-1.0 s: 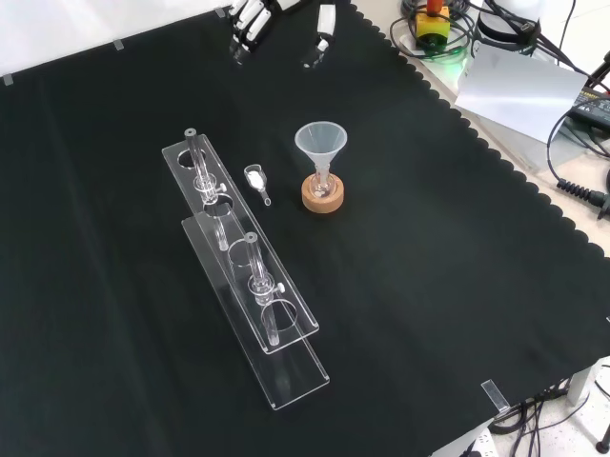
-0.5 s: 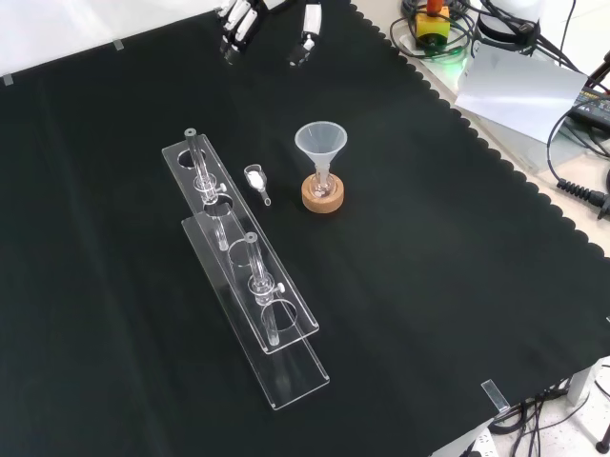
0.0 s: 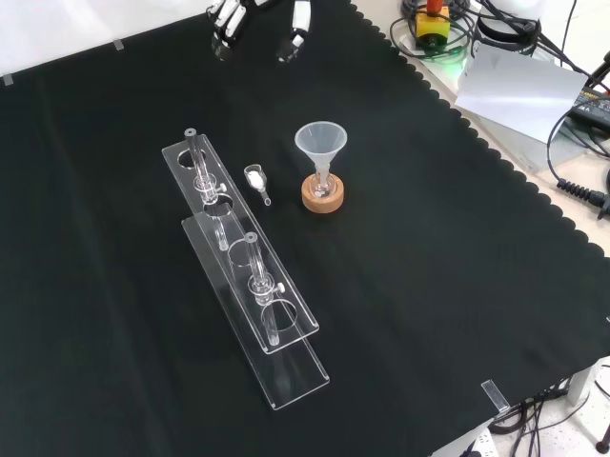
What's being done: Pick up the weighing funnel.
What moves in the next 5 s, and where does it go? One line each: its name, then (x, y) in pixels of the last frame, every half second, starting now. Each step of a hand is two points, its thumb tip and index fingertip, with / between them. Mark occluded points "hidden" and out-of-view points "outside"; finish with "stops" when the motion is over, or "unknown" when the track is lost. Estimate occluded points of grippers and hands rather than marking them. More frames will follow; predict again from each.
white and black robot hand: (281, 60)/(222, 58) (266, 41)/(206, 34) (262, 71)/(203, 70) (264, 111)/(211, 115) (262, 121)/(211, 125) (268, 141)/(221, 145) (272, 153)/(228, 158) (274, 162)/(232, 167) (274, 165)/(233, 170) (273, 167)/(233, 173) (272, 170)/(233, 177)

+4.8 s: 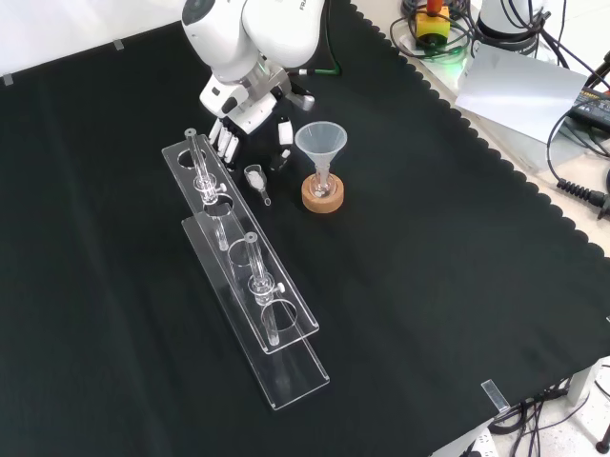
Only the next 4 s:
glass weighing funnel with white powder: (257, 182) (257, 182) (257, 182) (257, 182) (259, 181) (261, 181) (262, 180) (253, 163) (248, 136)
white and black robot hand: (273, 169)/(233, 175) (271, 171)/(234, 179) (270, 172)/(235, 181) (274, 178)/(239, 186) (272, 177)/(241, 185) (272, 177)/(243, 184) (274, 177)/(247, 183) (265, 160)/(236, 164) (261, 133)/(232, 135)

